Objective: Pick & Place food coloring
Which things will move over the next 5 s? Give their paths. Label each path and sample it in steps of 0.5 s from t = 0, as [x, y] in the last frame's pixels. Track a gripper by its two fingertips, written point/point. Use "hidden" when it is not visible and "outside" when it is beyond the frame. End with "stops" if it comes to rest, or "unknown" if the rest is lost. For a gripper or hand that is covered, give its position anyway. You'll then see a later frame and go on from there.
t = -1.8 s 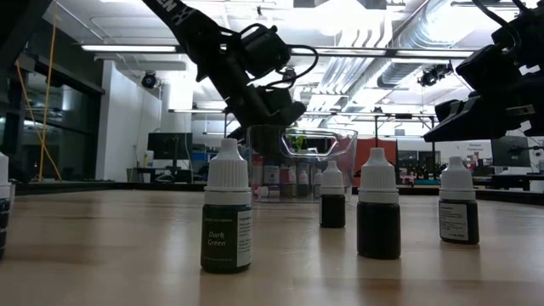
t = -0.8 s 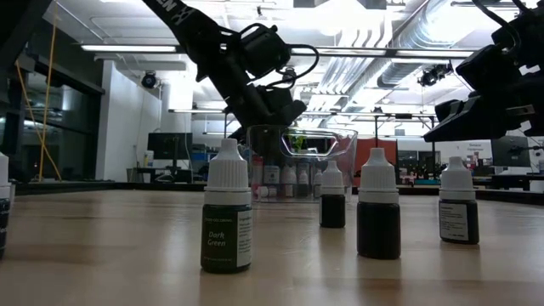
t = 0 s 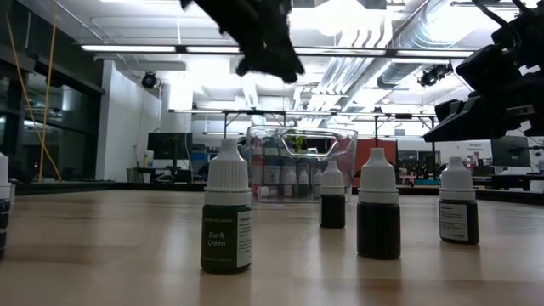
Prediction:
left gripper: [284, 73]/[302, 71] [248, 34]/[283, 26] [305, 44]/[324, 31] [405, 76]/[400, 64] [442, 122]/[452, 101] [443, 135]/[458, 118] [444, 147]/[464, 136] [450, 155]/[468, 145] [459, 162]/[470, 153] [459, 188]/[469, 179] [461, 196]/[468, 186]

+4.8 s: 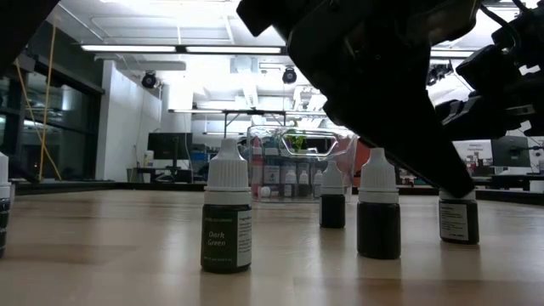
dark food coloring bottle with white label: [458, 201] [460, 201] [480, 109] [405, 71] [327, 74] [317, 108] [307, 143] [300, 162] [300, 172] [303, 179] [303, 182]
left gripper: [460, 196]/[468, 186] [464, 195]/[470, 187] [479, 99]/[488, 93] [402, 63]/[412, 59] [323, 69]/[333, 66] [313, 104]/[322, 101] [302, 138]/[312, 136] [294, 158]/[305, 156] [295, 167]/[306, 164] [297, 173]/[309, 170] [297, 174]/[312, 172]

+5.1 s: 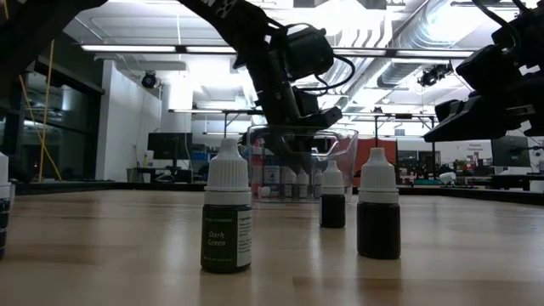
left gripper: [297, 174]/[312, 172] [300, 154]/[318, 151] [302, 101]/[314, 97] [261, 59]/[272, 57] [190, 61]/[211, 56] [186, 73]/[211, 70] [213, 112]/[239, 115] [216, 170]/[252, 166] [229, 174]/[260, 170] [243, 146]/[263, 141] [256, 113]/[267, 106]

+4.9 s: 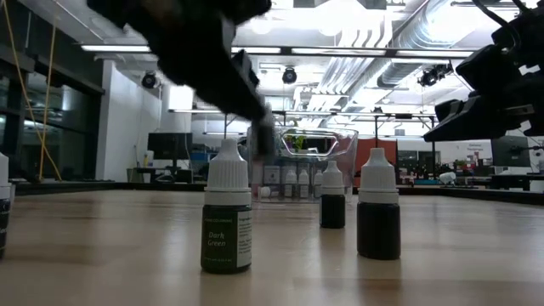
dark food coloring bottle with white cap: [264, 133] [264, 57] [258, 83] [267, 107] [275, 130] [283, 154] [285, 164] [285, 173] [286, 176] [289, 177] [287, 181]
left gripper: [256, 122]/[266, 116] [258, 58]/[269, 48] [253, 82]/[264, 76] [262, 105]/[272, 99] [270, 128]/[280, 123] [278, 150]/[288, 147] [280, 161]/[290, 157] [280, 170]/[290, 167] [280, 173]/[292, 170] [284, 174]/[296, 172] [282, 175]/[300, 171]

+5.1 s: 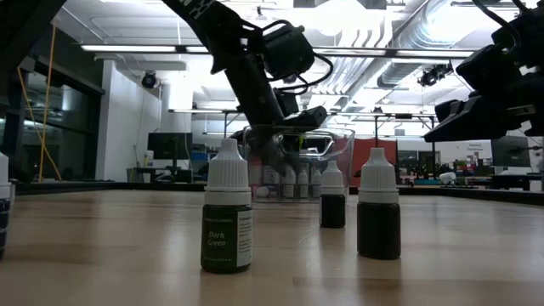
dark food coloring bottle with white cap: [332, 195] [332, 195] [332, 195] [332, 195] [332, 195] [332, 195] [332, 195] [332, 195] [332, 195] [332, 195] [334, 174]
left gripper: [281, 175]/[301, 171] [272, 144]/[300, 141] [291, 76]/[307, 65] [259, 38]/[304, 17] [246, 38]/[279, 29] [285, 82]/[293, 78] [324, 151]/[329, 143] [339, 163]/[349, 159] [339, 181]/[352, 177] [333, 192]/[348, 188] [333, 172]/[347, 168]

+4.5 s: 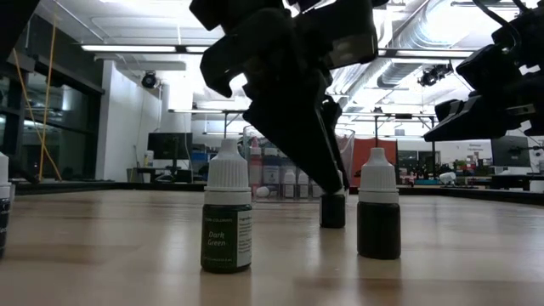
dark food coloring bottle with white cap: [332, 195] [334, 173] [335, 151] [333, 130] [314, 112] [295, 94] [286, 117] [287, 152] [287, 170] [287, 176] [288, 180]
left gripper: [332, 193]/[348, 189] [333, 170]/[347, 167] [334, 148]/[347, 145] [331, 126]/[343, 124] [311, 108]/[322, 106] [291, 90]/[302, 89] [281, 113]/[292, 112] [282, 148]/[293, 146] [282, 166]/[293, 164] [282, 172]/[294, 170] [282, 176]/[295, 174]

